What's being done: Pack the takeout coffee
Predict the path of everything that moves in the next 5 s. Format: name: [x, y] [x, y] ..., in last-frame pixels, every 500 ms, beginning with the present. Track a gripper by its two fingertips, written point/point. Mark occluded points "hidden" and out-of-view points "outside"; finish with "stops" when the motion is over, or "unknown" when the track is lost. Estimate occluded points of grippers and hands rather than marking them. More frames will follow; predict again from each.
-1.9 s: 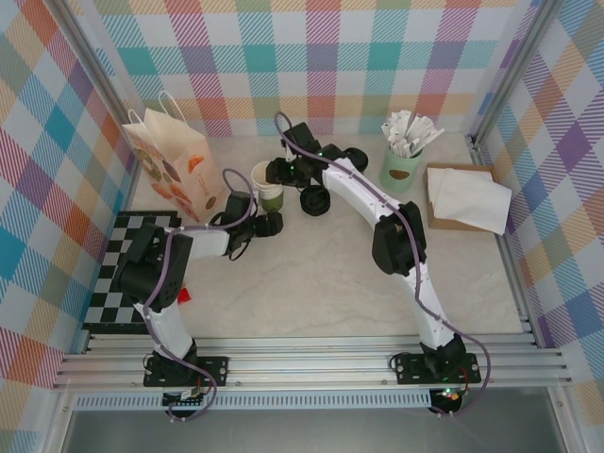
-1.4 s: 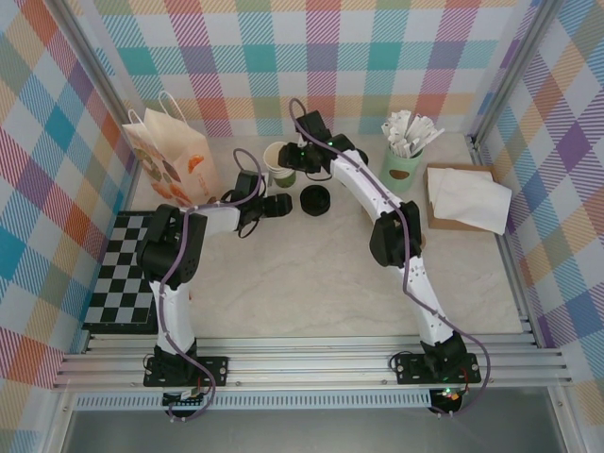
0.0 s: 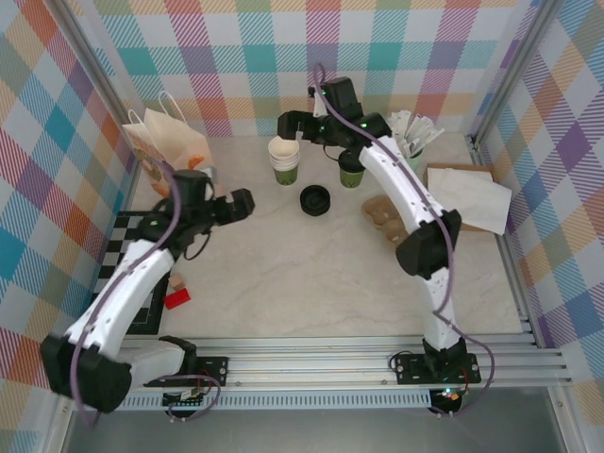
printed paper bag: [176, 165] [176, 166] [177, 166] [216, 188] [255, 211] [285, 230] [302, 241] stops
brown pulp cup carrier: [394, 225] [394, 225] [394, 225] [394, 225] [394, 225] [394, 226] [400, 223] [384, 162] [341, 140] [310, 151] [290, 170]
robot's left gripper: [215, 209]/[247, 200] [145, 176]/[176, 152] [151, 171]/[169, 152] [164, 175]/[164, 175] [212, 208]/[213, 208] [259, 224]/[259, 224] [261, 218]/[270, 224] [252, 193]/[274, 208] [270, 173]/[290, 190] [288, 163]/[290, 164] [287, 165]/[287, 165]
robot's right gripper: [281, 129]/[311, 131] [313, 162]/[345, 162] [357, 181]/[391, 182] [396, 219]/[425, 236] [387, 216]/[407, 234] [381, 224]/[395, 235] [398, 226]/[400, 228] [386, 163]/[389, 164] [338, 141]/[340, 141] [312, 133]/[313, 132] [291, 176]/[292, 175]

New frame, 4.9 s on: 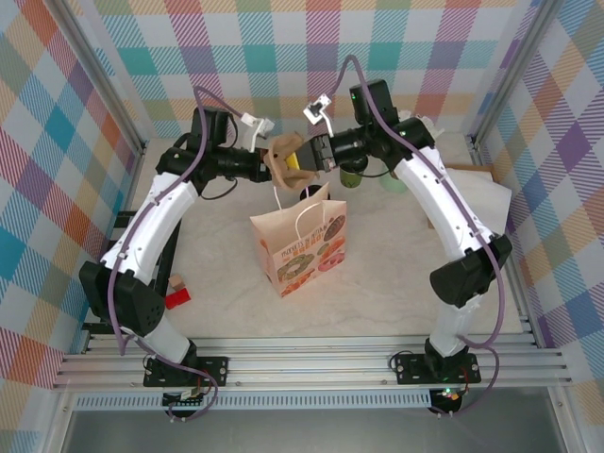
printed paper bag: [300, 239] [298, 237] [306, 235] [306, 235] [307, 234] [306, 230] [306, 226] [305, 225] [305, 224] [310, 228] [314, 232]
brown pulp cup carrier: [290, 163] [289, 196] [295, 210] [300, 219] [304, 229] hidden hidden hidden hidden hidden [311, 241]
robot's left gripper: [289, 166]/[290, 166] [275, 154]/[275, 154] [274, 157]/[274, 157] [274, 155]/[274, 155] [266, 150]/[267, 150] [281, 148]/[281, 148] [276, 141]/[276, 141] [278, 143]/[278, 143] [278, 145]/[278, 145] [278, 151]/[278, 151] [276, 151]/[276, 151]
robot's right gripper: [287, 165]/[287, 164] [288, 200]/[289, 200] [302, 213]/[304, 213] [312, 215]/[314, 214] [313, 230]/[315, 229] [310, 240]/[312, 239] [313, 252]/[315, 250] [312, 257]/[319, 250] [304, 257]/[320, 243] [302, 252]/[324, 234] [308, 250]/[318, 240]

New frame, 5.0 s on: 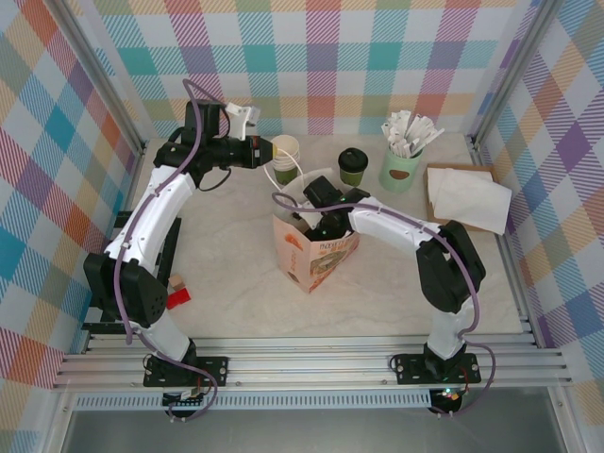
robot's right gripper: [308, 249]/[318, 240] [313, 252]/[313, 251] [313, 251]/[315, 250] [311, 246]/[314, 243] [315, 250]/[318, 247] [318, 252]/[322, 248] [311, 247]/[319, 237] [306, 225]/[322, 208] [290, 210]/[316, 190] [278, 177]/[304, 153] [279, 116]/[316, 98]

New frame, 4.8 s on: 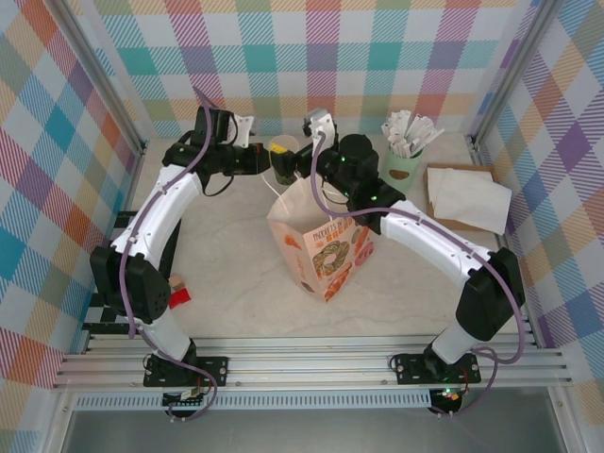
printed paper bag: [320, 233] [303, 222] [278, 210] [278, 210] [282, 215] [284, 214] [285, 215] [287, 216] [287, 216] [287, 214] [288, 210]
robot's left gripper: [271, 161]/[271, 161] [264, 150]/[264, 150] [273, 143]/[273, 143] [272, 137]/[272, 137] [263, 130]/[263, 130] [270, 147]/[270, 147] [262, 151]/[278, 151] [248, 165]/[271, 183] [263, 178]/[276, 195] [264, 176]/[264, 176] [261, 175]/[261, 175]
robot's right gripper: [273, 145]/[305, 124] [324, 114]/[361, 106] [305, 188]/[325, 178] [262, 185]/[266, 176] [274, 223]/[274, 222] [272, 236]/[271, 233] [273, 232]/[273, 228] [281, 234]/[280, 230] [279, 226]/[279, 222] [283, 234]/[283, 226] [302, 264]/[296, 244]

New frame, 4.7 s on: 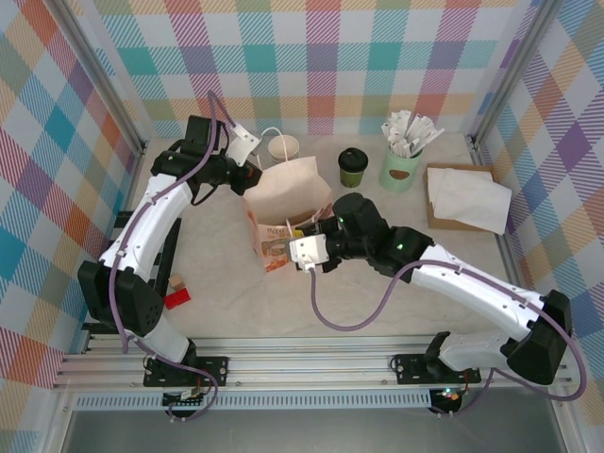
printed paper bag: [288, 212] [289, 208] [285, 205] [280, 201] [275, 199] [274, 200] [273, 198] [273, 195] [273, 193] [276, 191] [279, 191]
brown pulp cup carrier: [291, 228] [291, 225] [287, 221] [282, 217] [279, 214] [279, 214] hidden hidden hidden hidden [283, 208]
green coffee cup with black lid: [352, 167] [352, 167] [352, 167] [352, 167] [352, 167] [352, 167] [352, 167] [352, 166] [352, 166] [354, 168] [361, 185]
robot's left gripper: [261, 175]/[261, 175] [261, 174]/[261, 174] [262, 171]/[262, 171] [257, 174]/[257, 174] [247, 174]/[247, 174] [242, 177]/[242, 177] [238, 176]/[238, 176] [237, 174]/[237, 174] [238, 170]/[238, 170] [242, 167]/[242, 167] [248, 169]/[248, 169]
robot's right gripper: [295, 251]/[293, 238] [310, 271]/[300, 240] [303, 252]/[303, 209] [312, 214]/[324, 172] [322, 137]/[355, 131] [337, 172]/[369, 172] [341, 168]/[372, 169] [338, 166]/[368, 166] [341, 166]/[367, 165] [343, 168]/[368, 167] [348, 183]/[373, 182]

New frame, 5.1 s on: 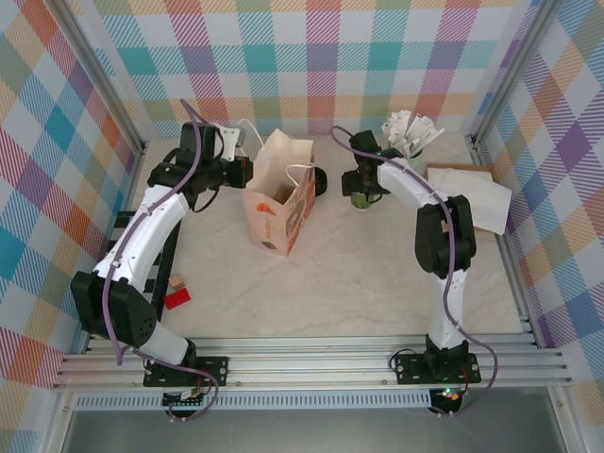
printed paper bag: [280, 192] [286, 193] [287, 194] [285, 194] [285, 194] [285, 194] [285, 194] [285, 194] [296, 196] [303, 198] [307, 200]
brown pulp cup carrier: [283, 208] [289, 207] [290, 209] [288, 208] [288, 208] [288, 208] [288, 208] [288, 208] [297, 209] [303, 211] [306, 213]
green coffee cup with black lid: [362, 191] [367, 225] [364, 235] [367, 231] [367, 230] [367, 230] [367, 230] [368, 230] [371, 216] [363, 190] [350, 163]
robot's left gripper: [252, 169]/[252, 169] [260, 171]/[260, 171] [260, 174]/[262, 174] [255, 182]/[259, 182] [253, 182]/[258, 182] [253, 182]/[257, 182] [252, 182]/[257, 183] [254, 183]/[256, 183] [268, 184]/[268, 184] [264, 204]/[287, 191] [211, 146]/[243, 134]
robot's right gripper: [350, 190]/[375, 188] [354, 228]/[381, 225] [350, 240]/[383, 239] [352, 227]/[386, 230] [352, 229]/[385, 229] [349, 223]/[383, 224] [353, 230]/[386, 229] [355, 229]/[382, 229] [359, 218]/[386, 217] [368, 193]/[398, 191] [374, 149]/[408, 152]

